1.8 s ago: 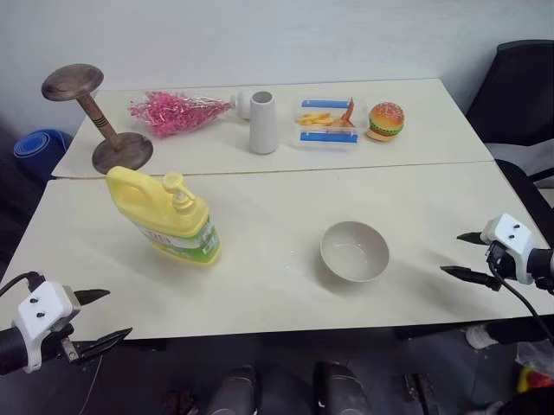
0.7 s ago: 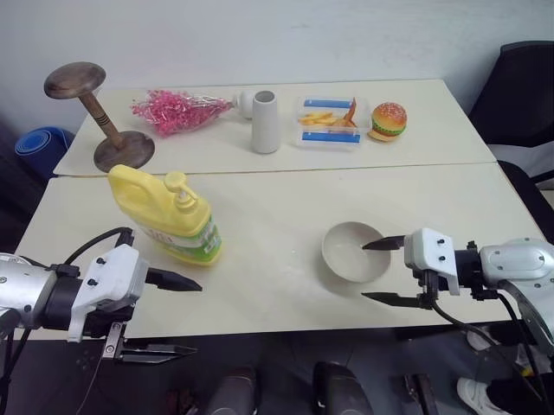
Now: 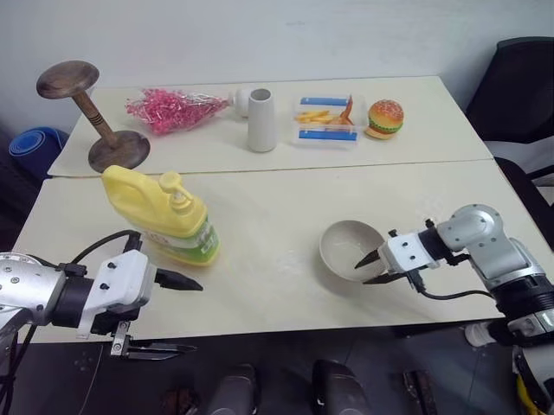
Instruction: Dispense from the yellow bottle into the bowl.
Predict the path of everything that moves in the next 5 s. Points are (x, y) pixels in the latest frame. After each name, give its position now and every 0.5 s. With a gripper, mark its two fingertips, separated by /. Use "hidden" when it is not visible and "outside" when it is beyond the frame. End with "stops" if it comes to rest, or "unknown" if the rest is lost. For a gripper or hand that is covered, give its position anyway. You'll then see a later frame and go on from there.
beige bowl: (353, 251) (351, 248) (345, 251) (324, 245) (263, 236) (235, 220) (228, 220) (220, 220) (215, 222) (210, 221) (210, 220)
yellow pump bottle: (166, 217) (164, 218) (164, 219) (163, 219) (158, 220) (155, 219) (153, 219) (151, 219) (147, 220) stops
left gripper: (203, 289)/(197, 348) (197, 283)/(193, 342) (197, 276)/(193, 335) (183, 217)/(186, 277) (145, 156)/(150, 216) (135, 137)/(138, 192) (149, 131)/(152, 173) (163, 138)/(164, 161) (163, 167)/(161, 171) (158, 173)/(156, 177) (155, 176)/(154, 180)
right gripper: (354, 268)/(362, 284) (352, 277)/(362, 292) (351, 277)/(353, 283) (333, 272)/(333, 280) (280, 266)/(283, 276) (254, 241)/(255, 258) (246, 243)/(247, 260) (239, 246)/(240, 262) (234, 249)/(236, 264) stops

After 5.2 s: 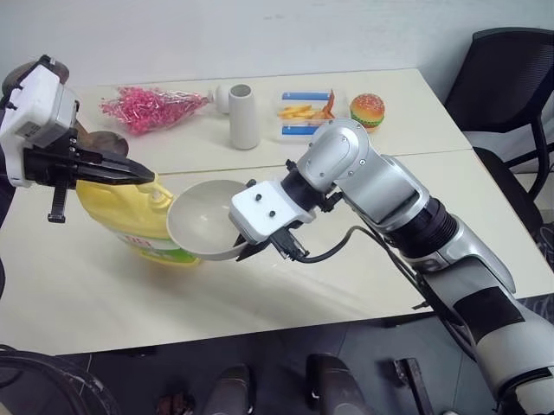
beige bowl: (211, 220) (207, 222) (207, 225) (209, 227) (209, 227) (208, 227) (206, 228) (204, 229) (261, 216) (343, 210) (353, 198)
yellow pump bottle: (145, 219) (147, 217) (147, 217) (147, 217) (147, 217) (147, 217) (152, 219) (158, 221) (150, 219) (158, 217) (157, 217)
left gripper: (155, 176)/(153, 180) (158, 196)/(156, 200) (156, 186)/(155, 191) (138, 163)/(136, 168) (155, 165)/(153, 169) (150, 171)/(148, 176) (161, 176)/(159, 180) (171, 180)/(170, 184) (110, 87)/(109, 149) (142, 173)/(161, 232) (144, 195)/(169, 249)
right gripper: (233, 247)/(235, 261) (231, 250)/(234, 264) (230, 254)/(233, 267) (233, 255)/(235, 269) (233, 255)/(235, 269) (232, 256)/(235, 270) (230, 257)/(234, 271) (229, 258)/(232, 271) (274, 239)/(272, 255) (337, 227)/(328, 236) (345, 216)/(338, 236)

